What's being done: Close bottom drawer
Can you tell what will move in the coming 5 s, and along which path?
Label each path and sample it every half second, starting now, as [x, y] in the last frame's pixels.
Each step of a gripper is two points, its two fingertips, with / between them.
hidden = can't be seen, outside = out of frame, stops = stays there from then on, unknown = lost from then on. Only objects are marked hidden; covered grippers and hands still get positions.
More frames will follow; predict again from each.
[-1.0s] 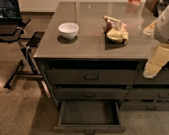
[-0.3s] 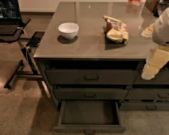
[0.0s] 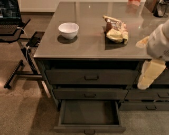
robot gripper: [137, 45]/[142, 87] [132, 64]/[137, 99] [129, 84]/[131, 99] [129, 89]/[130, 93] [126, 94]/[127, 96] [123, 100]/[123, 102] [121, 107]/[122, 108] [121, 108]/[122, 109] [118, 110]/[118, 111] [114, 114]/[114, 115] [112, 118]/[112, 119]

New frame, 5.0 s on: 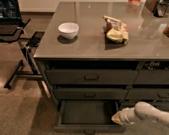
dark gray drawer with black handle: [90, 116] [90, 116] [90, 116] [90, 116] [90, 116] [90, 116] [90, 116] [89, 115] [89, 112] [89, 107] [89, 103]
robot gripper: [112, 118]/[112, 119] [110, 122]/[110, 124] [108, 126]/[108, 128] [107, 130]/[107, 131] [106, 133]/[106, 134] [106, 134]/[106, 134] [106, 134]/[106, 134] [105, 131]/[105, 134] [106, 126]/[105, 134] [105, 119]/[104, 130] [105, 114]/[105, 116]

